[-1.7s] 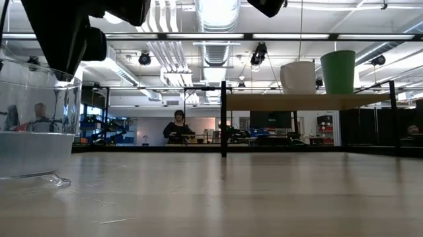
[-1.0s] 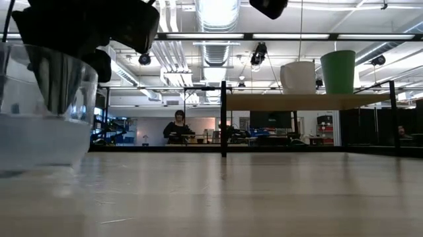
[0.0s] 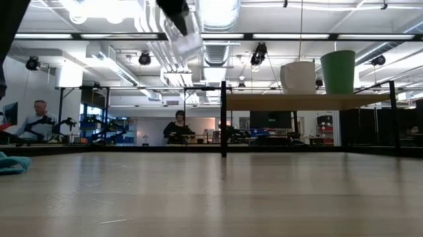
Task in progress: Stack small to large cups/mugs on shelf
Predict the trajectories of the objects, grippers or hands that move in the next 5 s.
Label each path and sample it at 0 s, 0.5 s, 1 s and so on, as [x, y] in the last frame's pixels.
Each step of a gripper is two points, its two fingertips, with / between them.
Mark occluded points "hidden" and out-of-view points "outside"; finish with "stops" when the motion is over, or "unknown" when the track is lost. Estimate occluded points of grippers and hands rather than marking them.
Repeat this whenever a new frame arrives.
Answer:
clear glass mug: [182, 37] [201, 43] [219, 50] [224, 47] [232, 43] [234, 43] [238, 44] [241, 45] [242, 47] [244, 50] [247, 64]
robot's left gripper: [185, 34]/[185, 34] [210, 52]/[210, 52] [220, 44]/[220, 44] [220, 43]/[220, 43] [226, 40]/[226, 40] [226, 40]/[226, 40] [227, 39]/[227, 39] [229, 37]/[229, 37] [227, 40]/[227, 40] [234, 33]/[237, 30] [235, 31]/[239, 28]
robot's right gripper: outside outside outside [259, 6]/[260, 9] [241, 33]/[244, 34] [235, 27]/[238, 28] [235, 28]/[238, 28] [237, 31]/[238, 31] [238, 30]/[238, 30] [239, 33]/[239, 34] [237, 59]/[237, 59]

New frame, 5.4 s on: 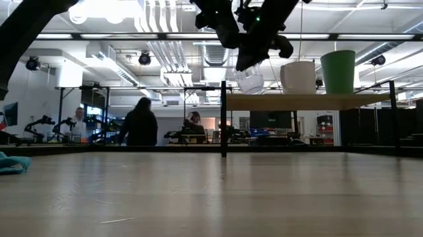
clear glass mug: [249, 78] [255, 79] [261, 79] [262, 79] [258, 79] [256, 78] stops
robot's left gripper: [233, 33]/[237, 31] [231, 33]/[235, 31] [228, 35]/[231, 32] [228, 34]/[231, 31] [227, 33]/[230, 30] [226, 34]/[229, 31] [222, 37]/[226, 34] [228, 35]/[231, 31] [230, 37]/[230, 37] stops
robot's right gripper: [239, 69]/[240, 69] [238, 73]/[240, 74] [237, 78]/[242, 78] [235, 76]/[240, 77] [235, 74]/[240, 75] [236, 52]/[242, 54] [244, 53]/[250, 56] [272, 59]/[272, 59] [266, 66]/[266, 66] [256, 67]/[256, 67] [258, 73]/[258, 73]

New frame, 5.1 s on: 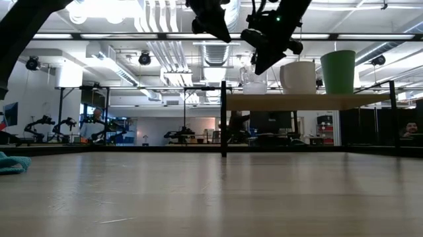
robot's left gripper: [229, 40]/[229, 40] [228, 41]/[228, 41] [226, 42]/[226, 42] [222, 45]/[222, 45] [211, 47]/[211, 47] [174, 18]/[174, 18] outside outside outside [129, 12]/[129, 12] [109, 22]/[109, 22]
robot's right gripper: [257, 73]/[257, 73] [249, 68]/[249, 68] [243, 70]/[243, 70] [242, 71]/[242, 71] [237, 66]/[237, 66] outside outside outside outside outside outside

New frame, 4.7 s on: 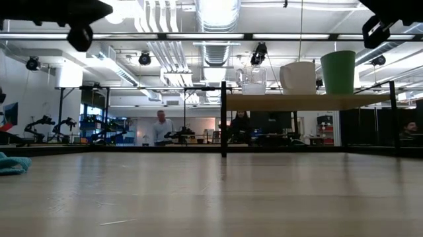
robot's left gripper: [117, 11]/[117, 11] [107, 30]/[107, 30] [109, 51]/[109, 51] [109, 67]/[109, 67] [110, 75]/[110, 75] [111, 79]/[111, 79] [111, 82]/[111, 82] stops
robot's right gripper: outside [356, 2]/[356, 2] [350, 19]/[350, 19] [348, 27]/[348, 27] stops

